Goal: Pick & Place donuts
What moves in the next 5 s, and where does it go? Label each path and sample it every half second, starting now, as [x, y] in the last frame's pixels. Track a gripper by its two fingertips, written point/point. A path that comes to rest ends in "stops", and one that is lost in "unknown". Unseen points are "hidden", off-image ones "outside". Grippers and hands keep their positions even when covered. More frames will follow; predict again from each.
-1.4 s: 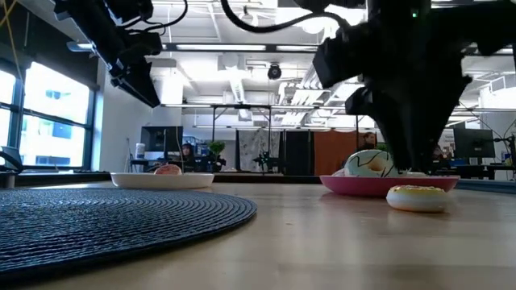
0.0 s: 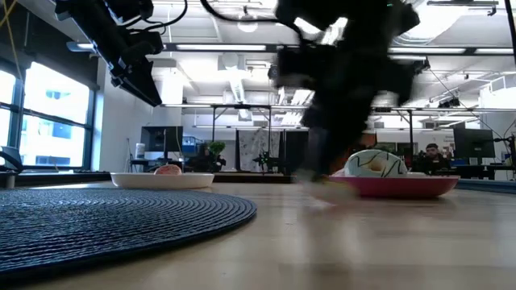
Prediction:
small yellow-frosted donut: [333, 192] [283, 179] [232, 166] [192, 157] [192, 162] [192, 167] stops
robot's right gripper: [317, 181]/[316, 181] [208, 95]/[209, 95] [204, 136]/[205, 136] [190, 151]/[192, 152] [190, 160]/[197, 162] [179, 151]/[190, 152] [182, 112]/[189, 113] [248, 81]/[251, 84] [403, 94]/[395, 102] outside outside

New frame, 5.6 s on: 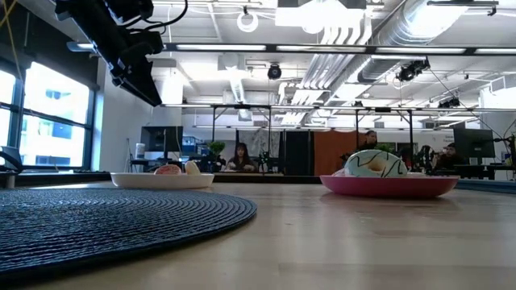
small green-frosted donut: hidden hidden hidden hidden [505, 163] [267, 110] [216, 110] [193, 136] [183, 152] [179, 151] [172, 144]
robot's left gripper: [157, 104]/[160, 102] [157, 104]/[160, 102] [157, 104]/[160, 102] [157, 104]/[160, 102] [157, 104]/[160, 102] [157, 104]/[160, 102] [157, 104]/[160, 102] [158, 103]/[161, 102] [156, 104]/[159, 103] [156, 104]/[159, 102] [166, 123]/[170, 123]
robot's right gripper: outside outside outside outside outside [258, 103]/[258, 103] [220, 111]/[220, 111] [191, 141]/[191, 141] [184, 154]/[185, 155] [179, 152]/[188, 154] [172, 142]/[181, 146]

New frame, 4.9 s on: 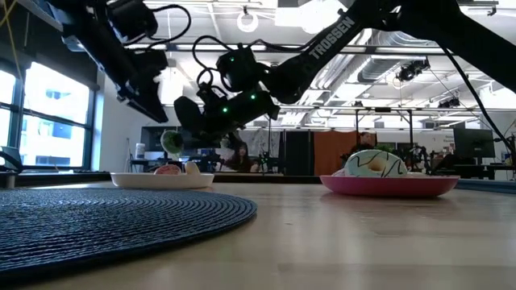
small green-frosted donut: [172, 142] [174, 154] [175, 165] [177, 172] stops
robot's left gripper: [161, 120]/[165, 119] [168, 142]/[172, 143] [165, 132]/[170, 133] [142, 74]/[146, 72] [118, 61]/[121, 55] [142, 68]/[142, 61] [145, 98]/[145, 91] [145, 100]/[146, 92] [144, 105]/[145, 97] stops
robot's right gripper: [172, 142]/[181, 146] [174, 146]/[183, 149] [175, 139]/[183, 143] [239, 76]/[241, 78] [297, 55]/[297, 59] [354, 22]/[354, 27] [365, 43]/[364, 47] [367, 55]/[366, 59] [377, 54]/[374, 58] [381, 58]/[378, 62] [390, 64]/[387, 69]

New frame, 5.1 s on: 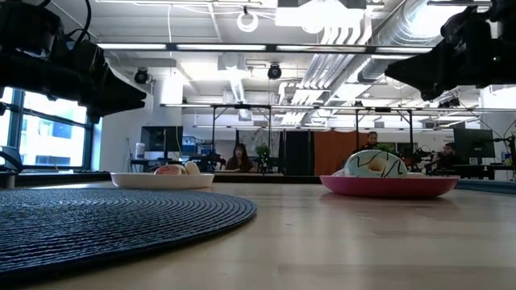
robot's left gripper: [143, 107]/[144, 100] [143, 107]/[144, 100] [143, 107]/[144, 100] [142, 96]/[143, 88] stops

